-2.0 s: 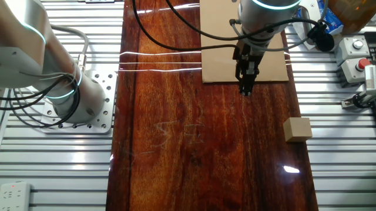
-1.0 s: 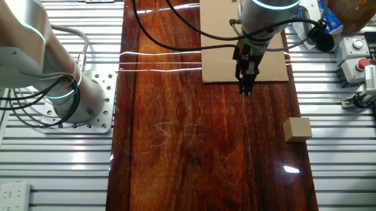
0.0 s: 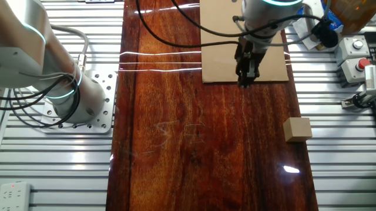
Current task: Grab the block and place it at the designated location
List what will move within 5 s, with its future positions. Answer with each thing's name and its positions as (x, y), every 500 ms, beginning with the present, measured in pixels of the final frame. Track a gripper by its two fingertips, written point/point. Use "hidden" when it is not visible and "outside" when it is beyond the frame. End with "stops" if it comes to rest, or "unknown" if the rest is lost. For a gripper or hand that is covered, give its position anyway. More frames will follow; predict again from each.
gripper: (239, 71)/(241, 86) (239, 79)/(239, 80) (239, 79)/(239, 79) (242, 89)/(242, 89) (263, 108)/(263, 108) (283, 121)/(283, 121) (297, 127)/(297, 127) (303, 127)/(303, 127) (303, 127)/(303, 127) (302, 124)/(304, 131) (301, 115)/(308, 140)

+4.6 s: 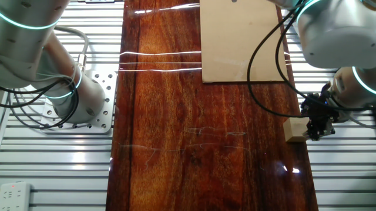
tan wooden block: (297, 130) (297, 130) (297, 130) (297, 130) (298, 130) (298, 130) (296, 126) (291, 118) (281, 106) (270, 89) (261, 71)
gripper: (302, 122)/(305, 132) (300, 115)/(308, 141) (297, 116)/(305, 146) (295, 118)/(303, 147) (296, 123)/(302, 143) (297, 124)/(301, 141) (298, 123)/(303, 140) (292, 114)/(297, 131) (279, 98)/(282, 114) (265, 81)/(267, 96) (261, 62)/(261, 76)

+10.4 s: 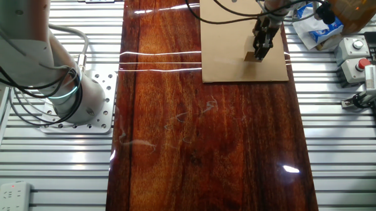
tan wooden block: (254, 49) (254, 44) (256, 35) (247, 17) (241, 10) (235, 4) (232, 1) stops
gripper: (255, 46)/(256, 60) (254, 42)/(255, 57) (258, 32)/(258, 46) (248, 14)/(248, 27) (239, 2)/(237, 14) outside/(233, 7) outside/(233, 6) outside/(234, 6) stops

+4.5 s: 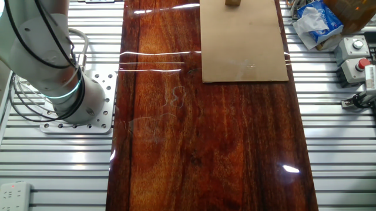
gripper: outside/(235, 4) outside/(236, 5) outside/(236, 5) outside outside/(229, 4) (224, 2)/(229, 25) (226, 29)/(233, 52) (230, 37)/(233, 56) (232, 37)/(232, 56) stops

